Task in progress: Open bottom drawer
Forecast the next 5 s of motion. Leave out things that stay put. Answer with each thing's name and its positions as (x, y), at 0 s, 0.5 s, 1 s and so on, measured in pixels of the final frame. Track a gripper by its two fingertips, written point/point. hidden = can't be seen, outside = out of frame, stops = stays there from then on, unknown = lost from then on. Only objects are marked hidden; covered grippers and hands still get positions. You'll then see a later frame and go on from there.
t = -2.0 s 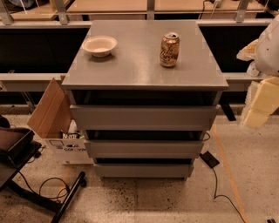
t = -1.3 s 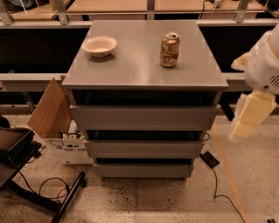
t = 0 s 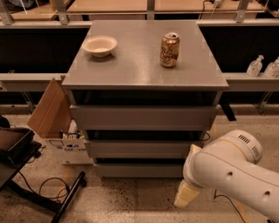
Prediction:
robot gripper: (192, 146)/(178, 205) (184, 151)/(172, 208) (177, 156)/(165, 210) (170, 161)/(161, 213) (166, 164)/(160, 214) (162, 166)/(158, 214) (160, 167)/(157, 212) (157, 166)/(155, 207) (154, 162)/(153, 201) (155, 161)/(154, 197) (157, 163)/(156, 198)

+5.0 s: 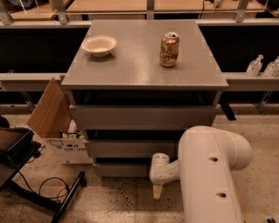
grey bottom drawer: (143, 166) (143, 166) (143, 166) (143, 166) (143, 166) (143, 170) (143, 177) (143, 179) (143, 181) stops
robot gripper: (157, 163)/(156, 198) (159, 163)/(158, 196) (159, 161)/(158, 193) (158, 161)/(158, 189) (156, 161)/(157, 186) (158, 168)/(161, 185) (164, 180)/(165, 194) (163, 182)/(164, 194) (163, 184)/(163, 194) (162, 182)/(162, 191) (163, 180)/(162, 189)

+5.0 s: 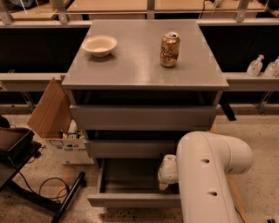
grey bottom drawer: (143, 182) (143, 182) (143, 182) (143, 183) (143, 187) (143, 190) (143, 191) (143, 192) (143, 195) stops
robot gripper: (163, 180)/(162, 189) (165, 183)/(165, 192) (168, 185)/(167, 195) (170, 190)/(170, 199) (171, 198)/(171, 206) (173, 206)/(172, 213) (174, 208)/(172, 215) (173, 209)/(172, 217) (173, 212)/(171, 220) (173, 213)/(171, 220) (174, 211)/(172, 217)

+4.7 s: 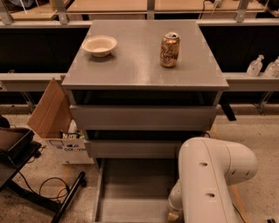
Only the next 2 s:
robot gripper: (173, 213)/(171, 220) (174, 210)/(173, 216) (180, 205)/(179, 210) (191, 204)/(190, 210) (205, 215)/(204, 221)

